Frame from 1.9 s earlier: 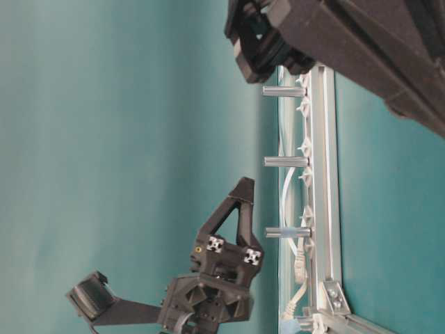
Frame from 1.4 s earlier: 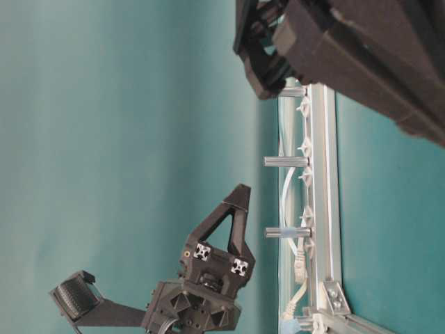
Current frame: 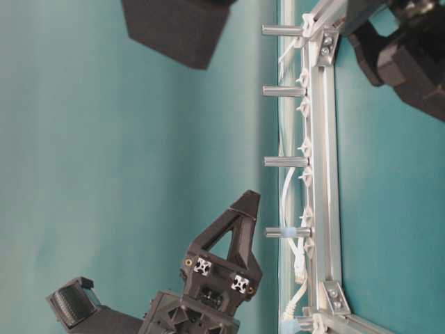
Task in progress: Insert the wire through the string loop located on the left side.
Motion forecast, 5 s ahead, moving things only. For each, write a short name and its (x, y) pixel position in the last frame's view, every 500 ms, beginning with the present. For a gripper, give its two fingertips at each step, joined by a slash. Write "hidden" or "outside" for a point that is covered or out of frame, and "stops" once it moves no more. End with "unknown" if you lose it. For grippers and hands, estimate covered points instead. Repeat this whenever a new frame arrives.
left gripper: (254, 192)/(253, 191) (254, 192)/(253, 191) (259, 195)/(257, 194) (261, 197)/(260, 196) (262, 197)/(260, 196) (262, 197)/(260, 196) (264, 197)/(262, 195) (267, 196)/(265, 195) (266, 198)/(264, 197) (265, 200)/(263, 199) (264, 208)/(261, 206)

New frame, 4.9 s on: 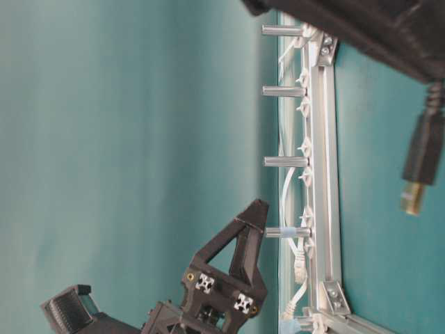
black USB cable: (426, 143) (395, 132) (391, 126) (392, 123) (400, 120) (397, 120) (392, 120) (410, 122) (422, 169) (431, 228) (433, 262)
left gripper: (264, 202)/(261, 200) (265, 225)/(261, 223) (280, 247)/(264, 246) (300, 275)/(274, 265) outside outside outside outside outside outside outside
right gripper: (444, 72)/(434, 79) (410, 82)/(398, 90) (404, 83)/(391, 92) (404, 81)/(391, 90) (410, 76)/(397, 86) (408, 78)/(395, 88) (403, 83)/(390, 92) (419, 84)/(407, 93) (430, 137)/(418, 146) (439, 204)/(427, 213) (442, 259)/(430, 266)

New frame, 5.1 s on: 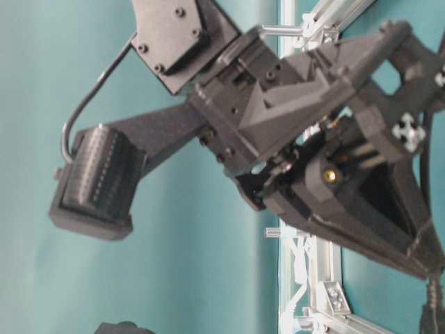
black USB cable: (432, 268) (437, 244) (441, 115) (442, 125) (442, 125) hidden hidden hidden hidden hidden hidden
right gripper: (442, 269)/(430, 277) (444, 303)/(433, 310) (441, 331)/(430, 333) (439, 333)/(428, 333) (442, 333)/(430, 333) (444, 331)/(420, 333) (444, 327)/(410, 333) (443, 274)/(401, 285) (440, 221)/(391, 236) (438, 169)/(381, 187) (438, 161)/(382, 180)

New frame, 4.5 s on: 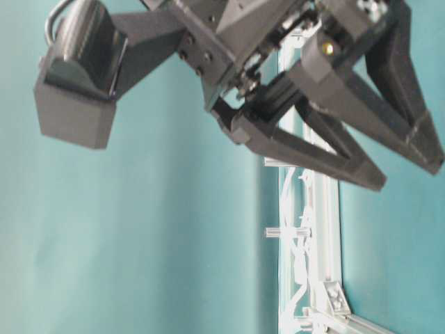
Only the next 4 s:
right gripper: (438, 168)/(381, 186) (438, 161)/(382, 180) (439, 154)/(382, 174) (439, 151)/(382, 171) (413, 157)/(359, 174) (341, 143)/(297, 154) (297, 129)/(262, 136) (289, 129)/(257, 133) (280, 128)/(252, 129)

